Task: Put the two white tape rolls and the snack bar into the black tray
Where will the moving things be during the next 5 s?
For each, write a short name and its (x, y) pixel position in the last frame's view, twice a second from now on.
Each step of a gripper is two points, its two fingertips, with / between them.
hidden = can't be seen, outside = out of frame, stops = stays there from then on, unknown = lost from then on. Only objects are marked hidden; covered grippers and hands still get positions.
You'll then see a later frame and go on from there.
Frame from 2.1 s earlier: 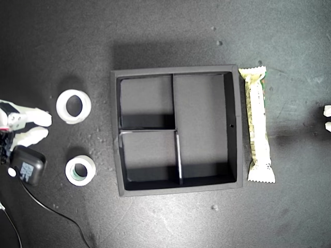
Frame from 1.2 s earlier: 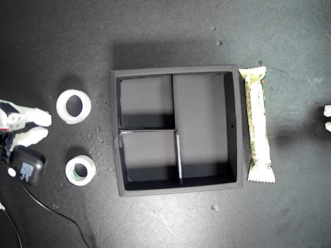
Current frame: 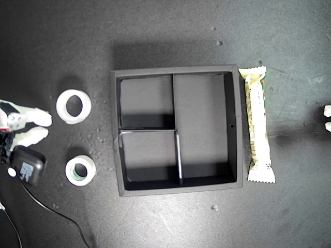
larger white tape roll: (73, 106) (73, 106) (73, 106) (73, 106) (73, 106) (72, 106) (67, 101) (85, 96) (125, 101) (157, 103) (141, 102)
yellow-green snack bar: (258, 125) (258, 125) (258, 125) (258, 125) (258, 125) (258, 125) (260, 124) (269, 124) (267, 131) (226, 154) (205, 152)
left gripper: (51, 121)/(47, 132) (57, 126)/(54, 137) (74, 139)/(71, 151) (81, 107)/(69, 132) (76, 104)/(63, 129) (76, 105)/(63, 128) (72, 105)/(66, 118) (91, 101)/(84, 115) (133, 105)/(124, 119) (174, 110)/(162, 124) (154, 100)/(136, 130)
right gripper: (324, 112)/(326, 126) (321, 102)/(321, 115) (313, 80)/(310, 88) outside (292, 109)/(304, 129) (268, 124)/(287, 141) (247, 125)/(270, 138) (248, 129)/(268, 137) (248, 138)/(265, 145) (210, 165)/(228, 171) (201, 163)/(223, 167)

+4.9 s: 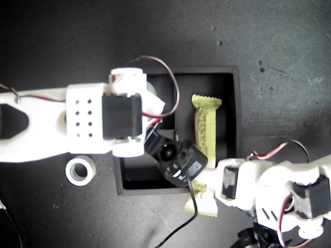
larger white tape roll: (142, 100) (138, 109) stops
smaller white tape roll: (81, 171) (81, 171) (81, 171) (81, 171) (81, 171) (79, 171) (74, 166) (84, 156) (141, 166) (162, 163) (164, 167)
yellow-green snack bar: (205, 156) (206, 137) (206, 134) stops
left gripper: (164, 105)/(147, 131) (115, 82)/(91, 126) (99, 105)/(77, 145) (92, 139)/(74, 170) (84, 173)/(71, 195) (83, 173)/(71, 194) (77, 169)/(69, 184) (89, 160)/(82, 172) (148, 168)/(140, 181) (154, 160)/(146, 173) (79, 144)/(73, 157)
right gripper: (194, 175)/(214, 177) (225, 114)/(257, 129) outside outside outside outside outside (319, 95)/(317, 105) (310, 97)/(309, 106) (313, 100)/(312, 111) (321, 97)/(321, 114)

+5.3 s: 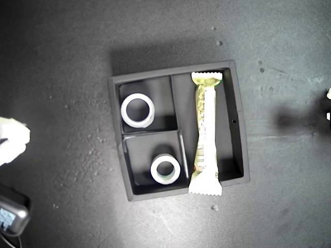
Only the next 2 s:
left gripper: (29, 134)/(25, 147) (41, 122)/(39, 131) (48, 119)/(46, 128) (50, 111)/(48, 128) (51, 107)/(48, 128)

